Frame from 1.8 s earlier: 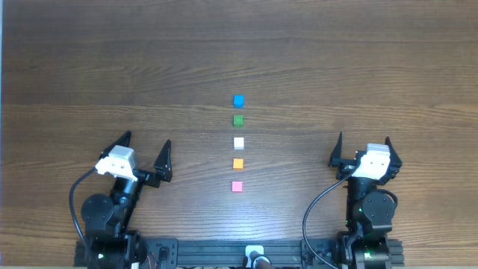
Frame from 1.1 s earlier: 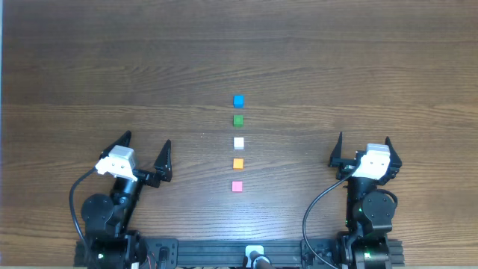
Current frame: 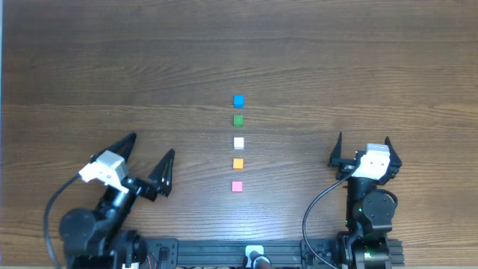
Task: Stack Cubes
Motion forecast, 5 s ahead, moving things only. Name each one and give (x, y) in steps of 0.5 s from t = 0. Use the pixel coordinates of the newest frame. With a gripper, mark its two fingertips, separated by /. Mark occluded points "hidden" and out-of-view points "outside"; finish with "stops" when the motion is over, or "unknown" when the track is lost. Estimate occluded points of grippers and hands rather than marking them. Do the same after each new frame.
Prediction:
left gripper: (134, 133)/(173, 149) (145, 162)/(179, 179) (200, 172)/(210, 176) (212, 183)/(237, 184) (219, 189)/(251, 189) (222, 190)/(257, 190) (224, 190)/(255, 190) (229, 188)/(247, 188) (232, 188)/(243, 188) (234, 183)/(246, 183) (240, 160)/(252, 160)

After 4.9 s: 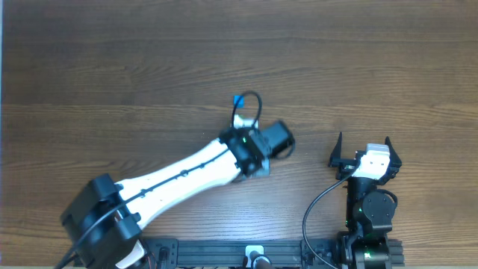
left gripper: (242, 167)/(254, 167) (234, 134)/(246, 134) (234, 138)/(246, 138) (233, 140)/(245, 140) (233, 140)/(245, 140) (233, 140)/(245, 140) (233, 140)/(245, 140) (233, 140)/(245, 140) (230, 145)/(252, 145) (226, 156)/(259, 156) (227, 164)/(254, 164)

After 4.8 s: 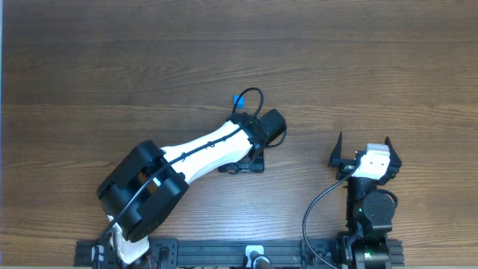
left gripper: (225, 164)/(257, 164) (231, 164)/(249, 164) (232, 164)/(246, 164) (233, 164)/(245, 164) (234, 156)/(246, 156) (233, 134)/(245, 134) stops

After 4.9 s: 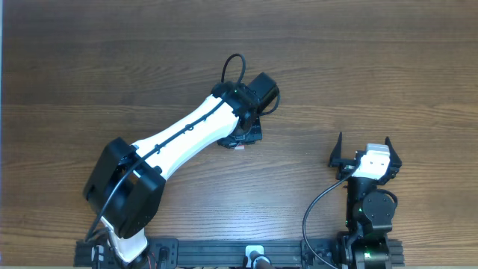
left gripper: (233, 136)/(245, 136) (233, 136)/(245, 136) (231, 137)/(248, 137) (198, 77)/(226, 79) (132, 49)/(171, 43) (84, 95)/(130, 89) (97, 126)/(143, 127) (115, 132)/(157, 135) (120, 133)/(161, 137) stops
right gripper: (341, 132)/(388, 136) (341, 132)/(388, 136) (341, 132)/(388, 136) (341, 132)/(388, 136) (341, 132)/(388, 136) (341, 132)/(388, 136) (341, 132)/(388, 136) (341, 132)/(388, 136) (341, 132)/(388, 136) (344, 123)/(393, 128) (350, 81)/(391, 82)

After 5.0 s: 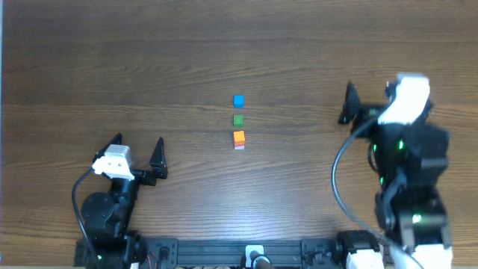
right gripper: (350, 81)/(391, 82) (287, 93)/(328, 92) (223, 104)/(265, 102) (222, 110)/(263, 109) (221, 117)/(261, 116) (226, 120)/(254, 120) (232, 120)/(247, 120) (233, 122)/(245, 122) (233, 125)/(245, 125) (232, 128)/(244, 128) (233, 132)/(245, 132)

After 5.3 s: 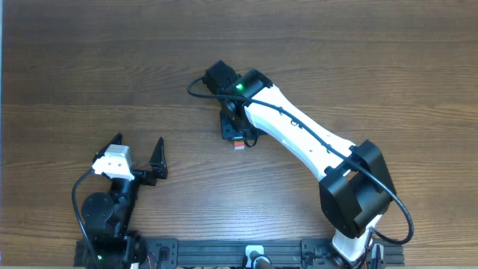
right gripper: (234, 134)/(246, 134) (234, 134)/(246, 134) (232, 134)/(244, 134) (232, 134)/(244, 134) (232, 134)/(244, 134) (232, 134)/(244, 134) (232, 134)/(244, 134) (224, 126)/(249, 125) (213, 115)/(254, 113) (214, 107)/(257, 106) (218, 101)/(259, 99)

